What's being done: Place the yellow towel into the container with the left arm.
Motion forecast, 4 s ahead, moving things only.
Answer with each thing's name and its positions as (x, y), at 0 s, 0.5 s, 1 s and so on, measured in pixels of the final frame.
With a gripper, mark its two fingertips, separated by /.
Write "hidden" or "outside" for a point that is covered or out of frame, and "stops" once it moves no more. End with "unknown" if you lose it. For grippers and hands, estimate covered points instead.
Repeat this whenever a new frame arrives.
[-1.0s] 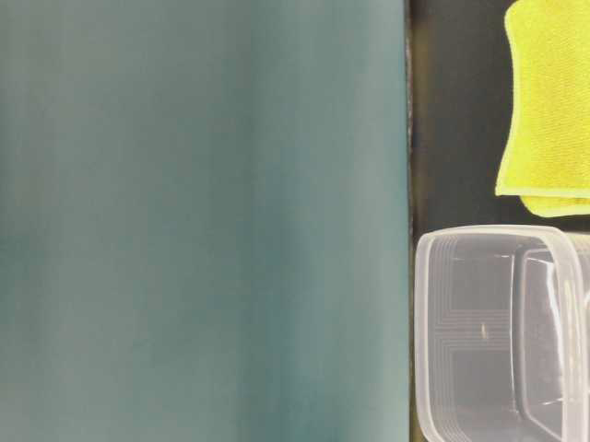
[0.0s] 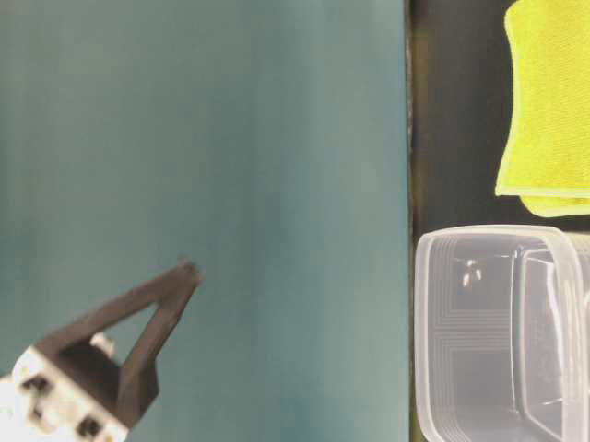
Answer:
yellow towel: (551, 103) (551, 103) (555, 103) (561, 104) (523, 104) (314, 144) (339, 348) (413, 357) (514, 359)
black robot gripper: (195, 272)/(187, 262) (339, 161)/(333, 151) (444, 114)/(439, 104) (522, 113)/(518, 101) (533, 113)/(529, 102) (277, 162)/(272, 157) (312, 378)/(306, 372) (372, 391)/(362, 381) (412, 388)/(381, 362)

